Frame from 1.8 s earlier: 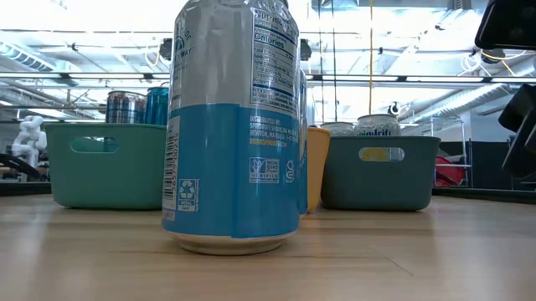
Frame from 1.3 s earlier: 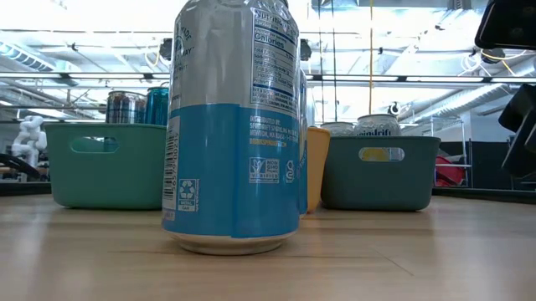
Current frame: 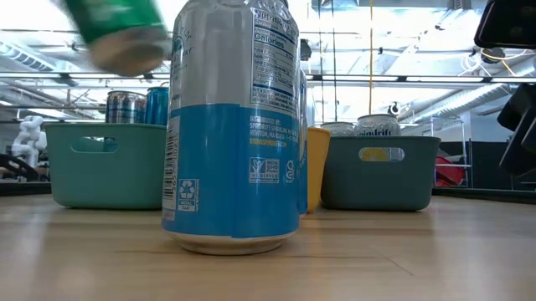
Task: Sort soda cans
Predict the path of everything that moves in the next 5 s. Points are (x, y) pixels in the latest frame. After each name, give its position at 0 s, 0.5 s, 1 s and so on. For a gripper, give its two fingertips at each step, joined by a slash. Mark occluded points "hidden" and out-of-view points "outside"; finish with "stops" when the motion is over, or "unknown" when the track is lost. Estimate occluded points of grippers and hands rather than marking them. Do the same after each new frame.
green Sprite can: (114, 15) hidden (287, 88) (290, 97) (292, 107) (293, 113) hidden hidden hidden hidden hidden
robot's left gripper: (79, 1)/outside (206, 39)/(211, 2) (224, 85)/(227, 63) (235, 137)/(241, 128) (237, 137)/(249, 127) (245, 136)/(260, 123) (233, 114)/(247, 97) (186, 43)/(206, 14) outside outside outside
robot's right gripper: (530, 149)/(509, 169) (513, 144)/(504, 168) (509, 144)/(503, 169) (509, 144)/(504, 169) (509, 143)/(504, 169) (511, 144)/(506, 169) (512, 143)/(507, 169) (515, 144)/(505, 168) (520, 146)/(504, 167) stops

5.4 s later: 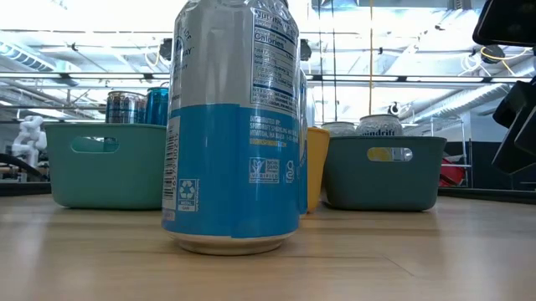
green Sprite can: hidden hidden hidden hidden (277, 31) (286, 88) (284, 142) stops
robot's left gripper: outside outside outside (222, 29)/outside (287, 32)/(287, 3) (294, 97)/(292, 86) (289, 145)/(288, 141) (287, 143)/(287, 139) (264, 78)/(278, 53) outside (207, 2)/outside
robot's right gripper: (521, 147)/(501, 166) (521, 149)/(499, 167) (519, 149)/(497, 166) (468, 144)/(463, 162) (464, 144)/(464, 164) (467, 144)/(466, 165) (496, 144)/(490, 167) (493, 144)/(488, 166) (492, 142)/(487, 165) (512, 133)/(509, 165) (475, 127)/(485, 183)

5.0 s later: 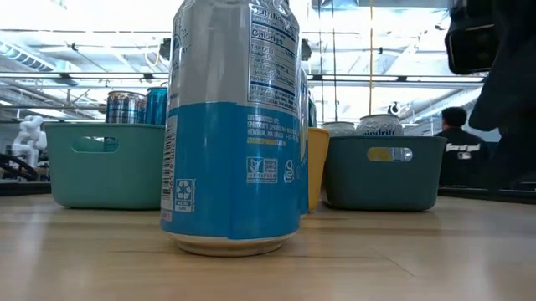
blue and silver Spindrift can: (273, 138) (273, 138) (273, 138) (273, 138) (273, 138) (273, 138) (290, 137) (297, 136) (303, 135) (362, 81) (385, 69)
robot's left gripper: (207, 2)/outside (120, 51)/outside (104, 40)/outside (98, 38)/outside (87, 56)/(21, 2) (86, 62)/(20, 10) (85, 62)/(19, 10) (85, 62)/(19, 10) (85, 62)/(19, 10) (86, 61)/(20, 9) (90, 63)/(32, 11)
robot's right gripper: (475, 127)/(485, 183) (475, 124)/(493, 198) (348, 7)/(377, 73) (278, 18)/(334, 53) (243, 51)/(323, 81) (218, 77)/(305, 108) (247, 110)/(304, 122) (244, 102)/(331, 123) (259, 105)/(322, 121) (314, 65)/(369, 78) (324, 4)/(364, 22)

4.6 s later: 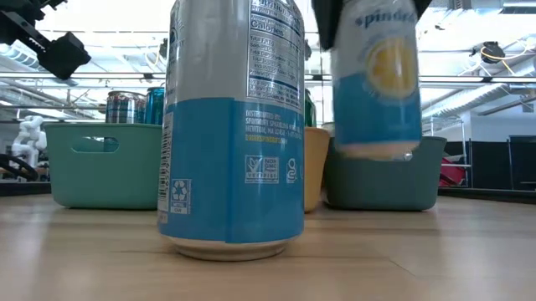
blue and silver Spindrift can: (376, 68) (387, 70) (392, 79) (374, 116) (355, 154) stops
robot's left gripper: (87, 60)/(23, 8) (92, 63)/(36, 12) (98, 64)/(51, 17) (104, 66)/(63, 22) (103, 67)/(63, 23) (103, 67)/(62, 22) (102, 68)/(61, 24) (93, 68)/(42, 20) (93, 69)/(41, 20) (87, 69)/(29, 18) (87, 69)/(29, 18)
robot's right gripper: (332, 54)/(385, 65) (322, 6)/(359, 24) (354, 60)/(387, 74) (335, 107)/(366, 115) (330, 141)/(365, 145) (324, 57)/(361, 80) outside/(363, 21) outside outside outside/(287, 25) outside/(266, 64)

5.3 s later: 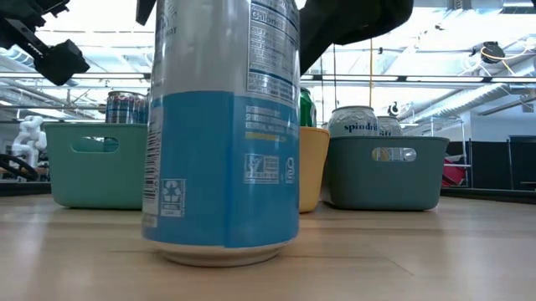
blue and silver Spindrift can: (224, 111) (232, 110) (327, 97) (370, 36) (376, 31) (404, 80) (418, 117) (412, 137) (408, 154) stops
robot's left gripper: (87, 69)/(29, 18) (86, 69)/(30, 17) (86, 69)/(30, 17) (86, 69)/(30, 17) (87, 69)/(31, 17) (93, 70)/(45, 22) (98, 68)/(53, 21) (98, 65)/(54, 16) (98, 65)/(52, 16) (98, 62)/(52, 11) (105, 64)/(61, 24)
robot's right gripper: (162, 33)/(279, 98) (173, 48)/(288, 111) (228, 41)/(318, 89) outside/(399, 9) outside (401, 31)/(433, 49) (385, 101)/(413, 114) (382, 115)/(415, 128) (391, 57)/(423, 87) (479, 5)/(479, 55) (456, 49)/(446, 67)

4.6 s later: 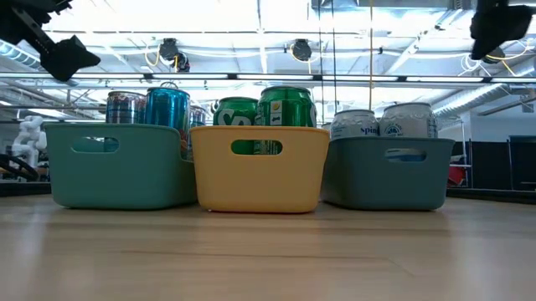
robot's left gripper: (98, 61)/(52, 9) (104, 69)/(62, 32) (112, 40)/(79, 7) (129, 67)/(108, 42) (146, 82)/(126, 59) (150, 90)/(136, 70) (145, 87)/(117, 61) (146, 91)/(118, 67) stops
robot's right gripper: (482, 13)/(477, 59) (450, 52)/(441, 65) (425, 63)/(419, 80) (418, 62)/(414, 78) (416, 66)/(413, 82) (419, 66)/(414, 83) (420, 67)/(414, 83) (419, 77)/(407, 95) (430, 102)/(408, 125) stops

